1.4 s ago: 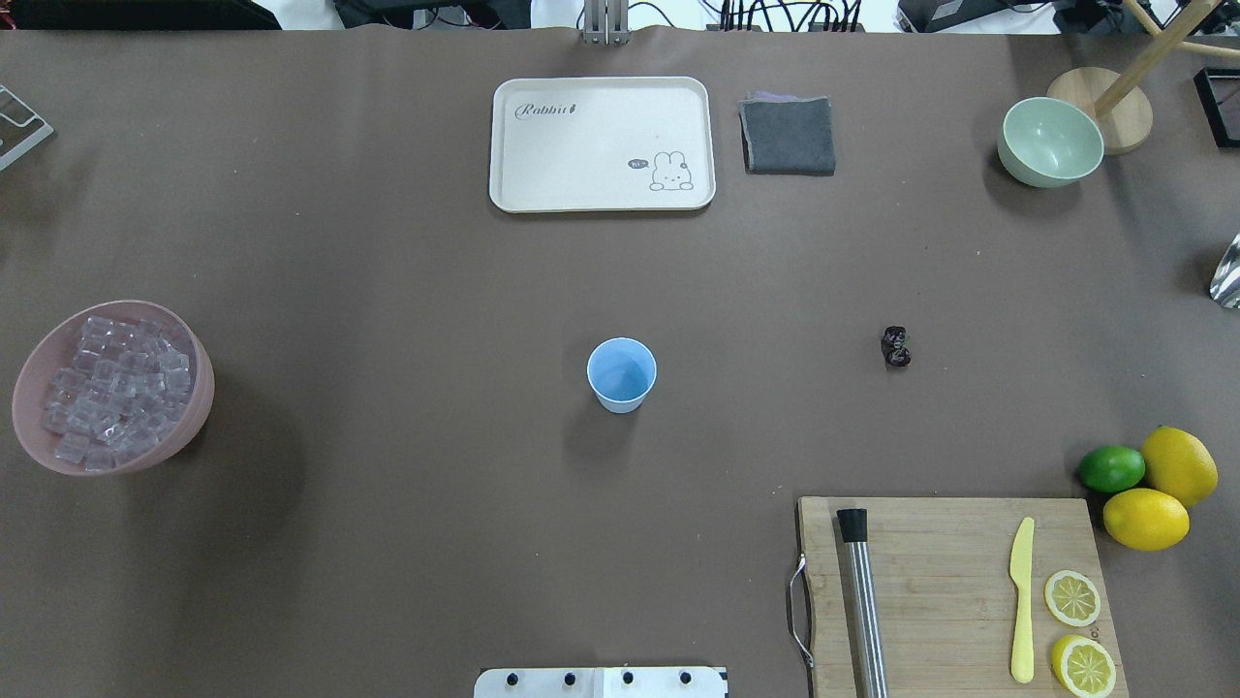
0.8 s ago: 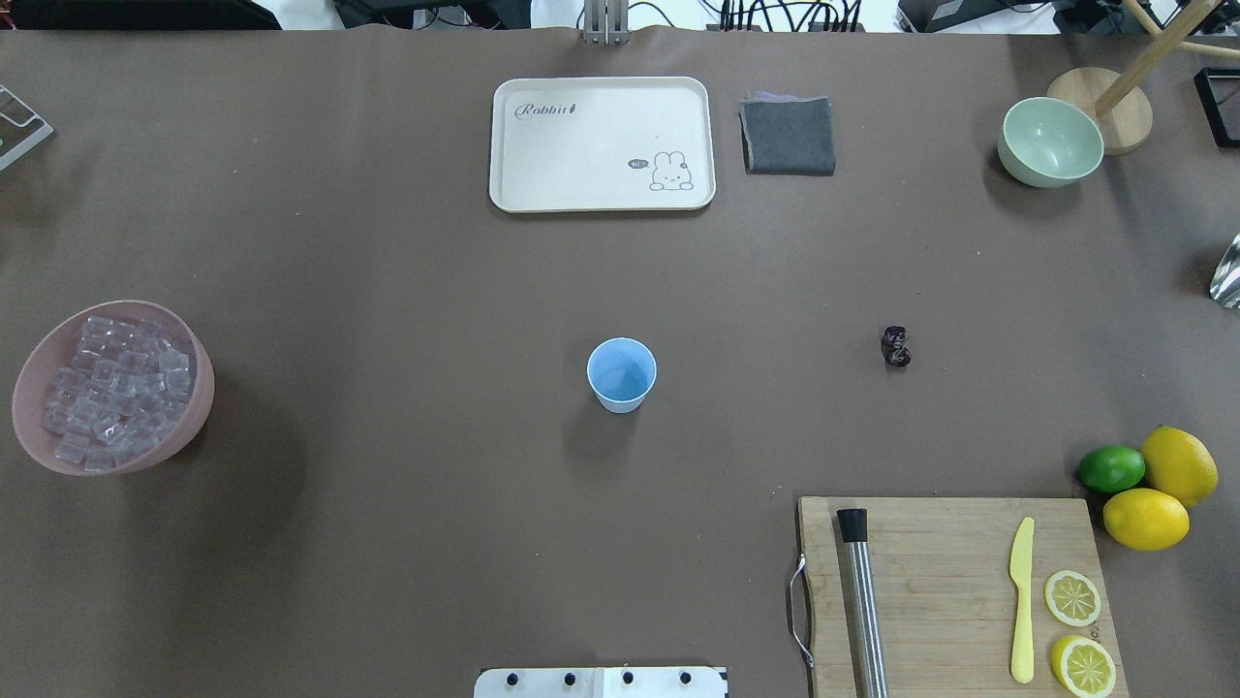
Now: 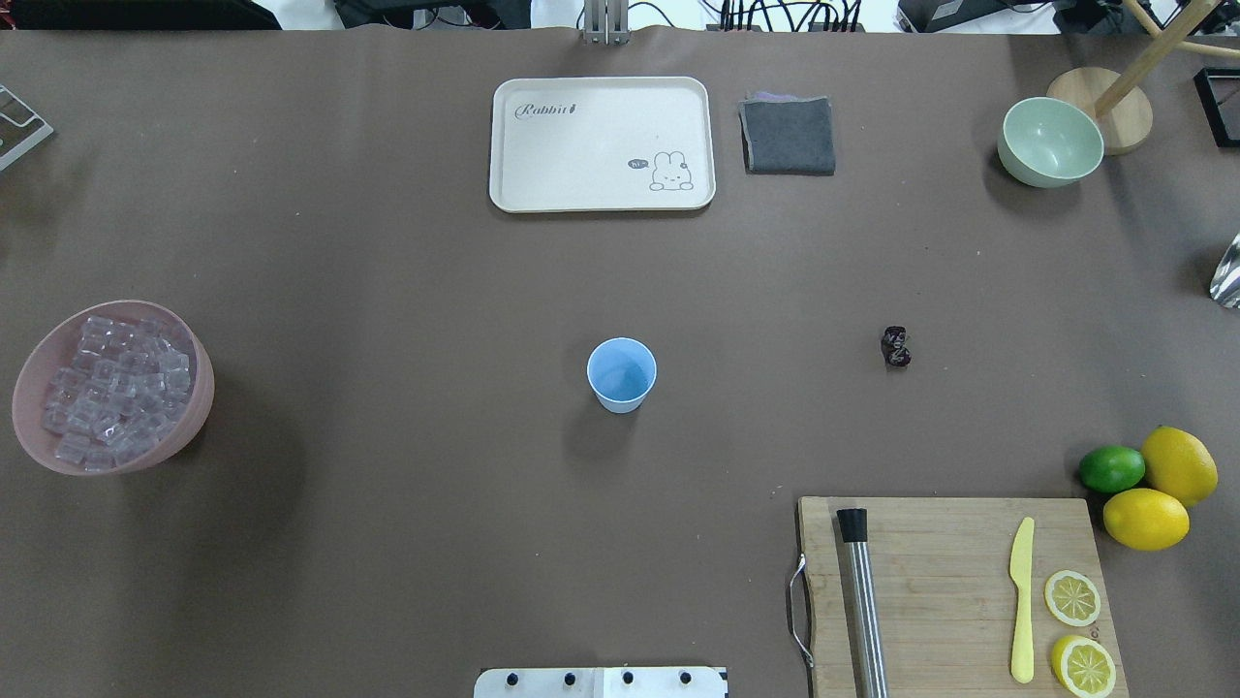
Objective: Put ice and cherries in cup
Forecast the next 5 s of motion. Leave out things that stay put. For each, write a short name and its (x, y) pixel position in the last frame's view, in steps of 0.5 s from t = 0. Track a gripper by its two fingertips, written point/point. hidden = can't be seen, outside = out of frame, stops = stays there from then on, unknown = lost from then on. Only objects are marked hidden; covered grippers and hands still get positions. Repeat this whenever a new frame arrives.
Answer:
robot's left gripper: outside outside outside outside outside outside outside outside outside/(24, 298) (78, 325)/(141, 358) (118, 338)/(177, 371)

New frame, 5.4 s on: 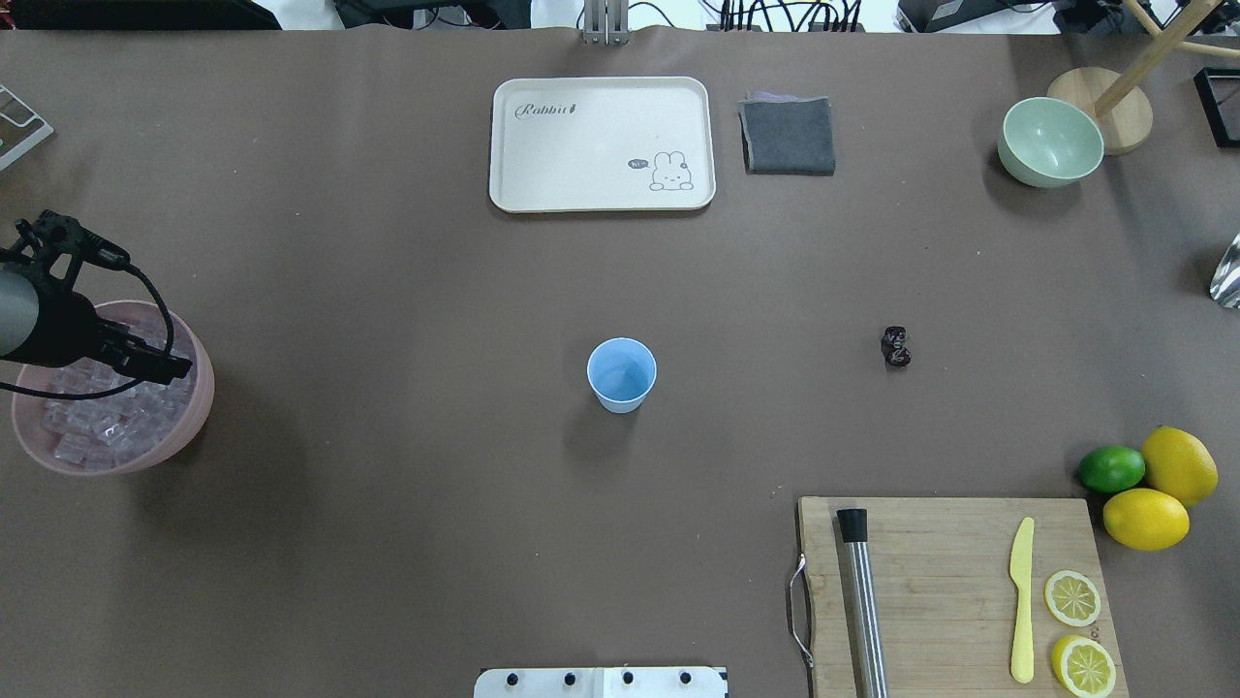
clear ice cube: (176, 384) (176, 384) (176, 384) (176, 384) (176, 384) (176, 384) (176, 384) (173, 384) (167, 383) (162, 383) (145, 381)
robot's left gripper: (128, 335)/(186, 368) (130, 336)/(188, 369) (134, 334)/(191, 367) (129, 339)/(187, 371) (128, 342)/(185, 374) (127, 349)/(184, 381) (125, 358)/(180, 389) (140, 369)/(171, 387) (146, 373)/(167, 385) (146, 377)/(161, 385) (137, 378)/(152, 387)

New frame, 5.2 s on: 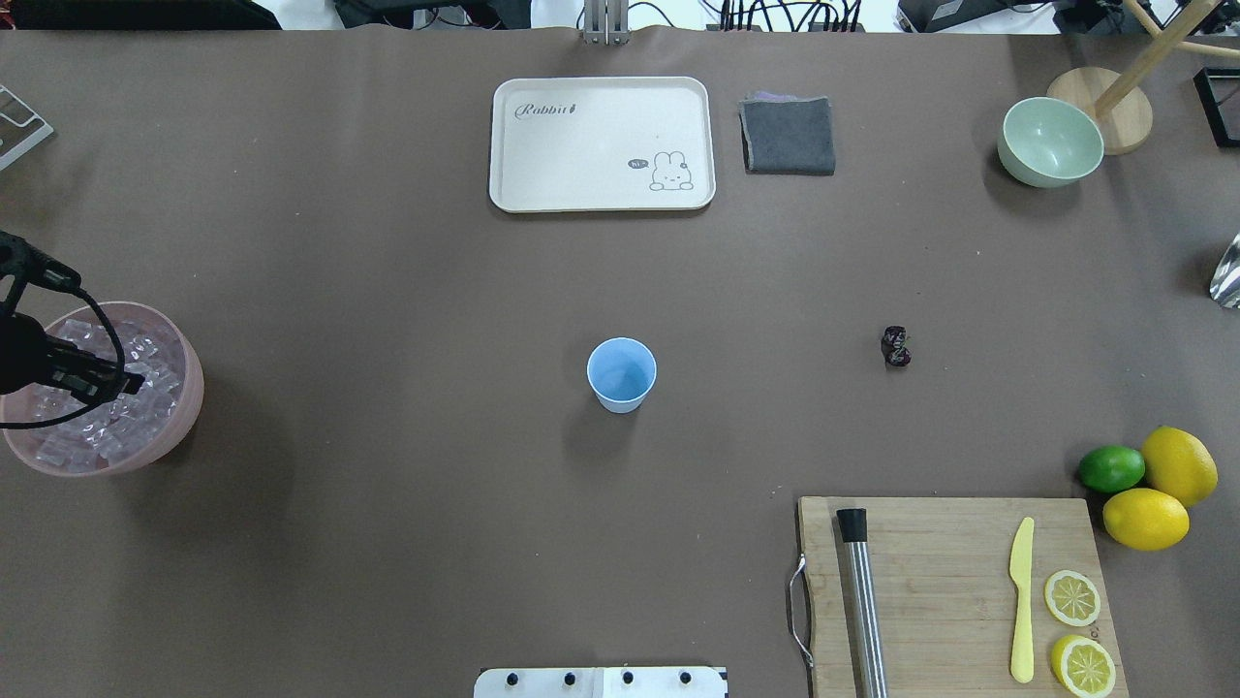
clear ice cube: (139, 380) (110, 343) (224, 250) (419, 248) (564, 315) (622, 372) (618, 377) (613, 381) stops
robot's left gripper: (125, 374)/(139, 383) (96, 318)/(112, 328) (208, 237)/(223, 245) (398, 248)/(414, 252) (565, 319)/(583, 323) (610, 369)/(627, 373) (605, 368)/(622, 371) (573, 353)/(636, 363) (462, 320)/(540, 336) (190, 312)/(278, 322) (48, 334)/(132, 352)

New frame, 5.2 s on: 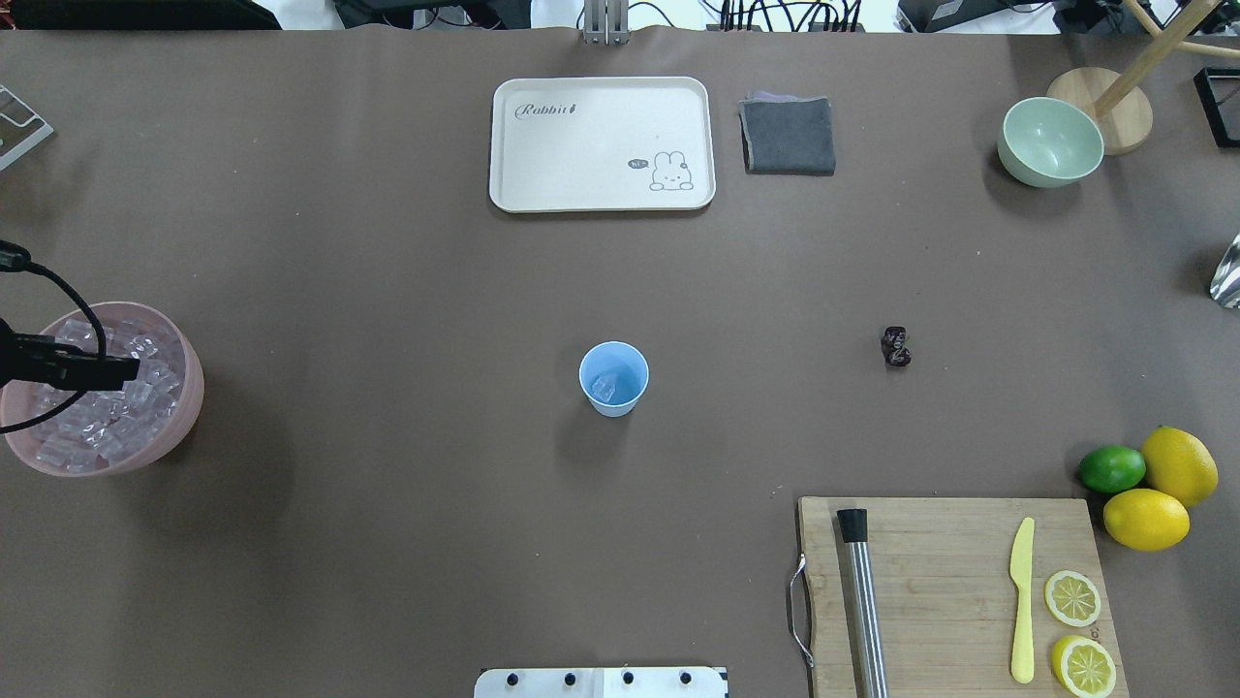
robot's left gripper: (53, 345)/(133, 366) (45, 367)/(115, 402) (41, 381)/(104, 422) (50, 402)/(106, 443) (40, 419)/(95, 459) (19, 429)/(76, 467) (22, 428)/(80, 464) (26, 431)/(84, 466) (38, 437)/(85, 465) (51, 446)/(83, 465) (60, 450)/(80, 462)

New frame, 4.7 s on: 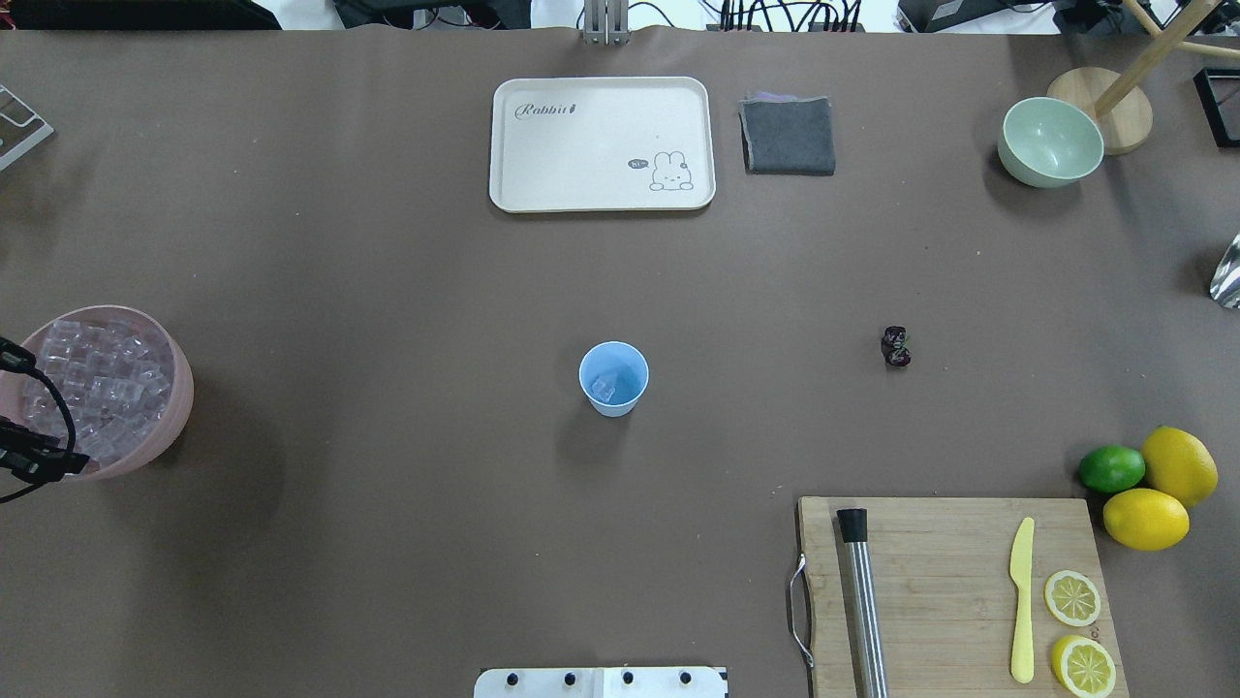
clear ice cube: (76, 461) (76, 461) (83, 452) (160, 348) (349, 327) (546, 313) (610, 329) (620, 359) (618, 382) (615, 391) (614, 392)
robot's left gripper: (54, 448)/(83, 465) (61, 449)/(81, 461) (67, 440)/(86, 452) (151, 341)/(169, 352) (369, 257)/(391, 263) (579, 296)/(604, 299) (605, 314)/(628, 318) (612, 352)/(635, 356) (611, 359)/(638, 363) (557, 354)/(628, 365) (368, 322)/(442, 342)

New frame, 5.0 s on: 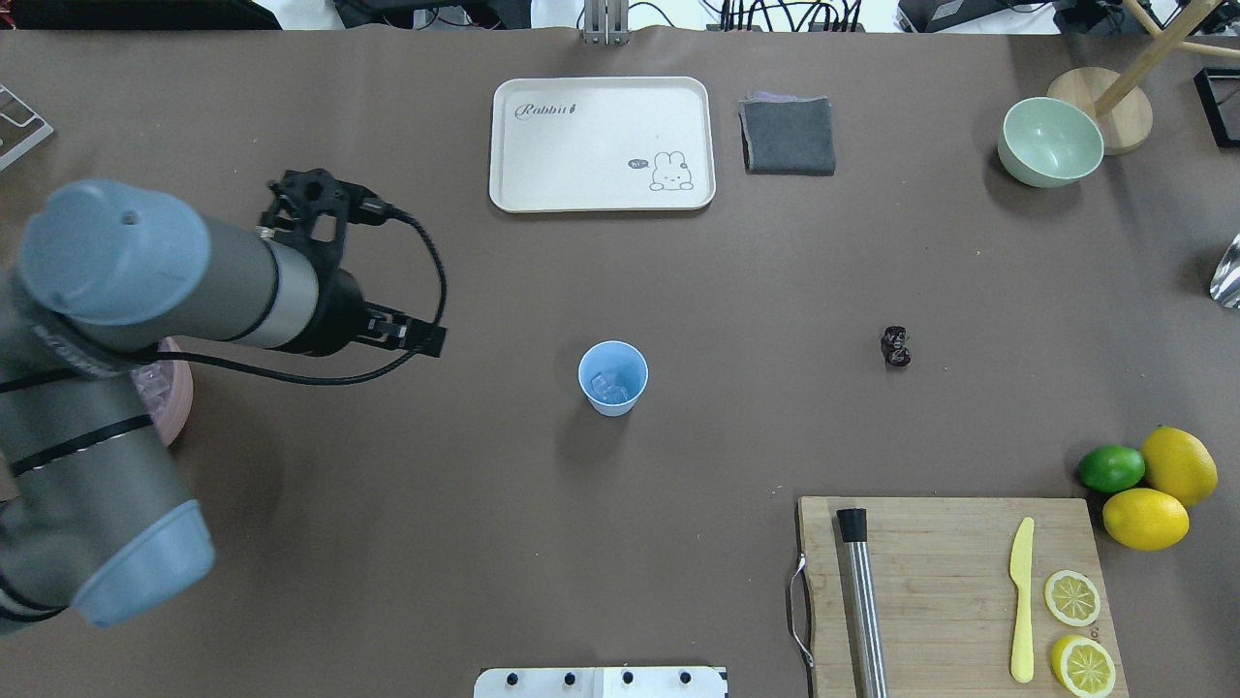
pink bowl of ice: (93, 392) (93, 392) (93, 392) (93, 391) (92, 390) (91, 387) (95, 372) stops
robot's left gripper: (361, 322)/(436, 343) (139, 346)/(213, 384) (63, 389)/(122, 436) (44, 423)/(94, 468) (47, 443)/(76, 473) (56, 443)/(83, 471) (51, 428)/(79, 454) (66, 380)/(94, 406) (56, 370)/(83, 397) (55, 375)/(83, 402) (58, 381)/(86, 408)

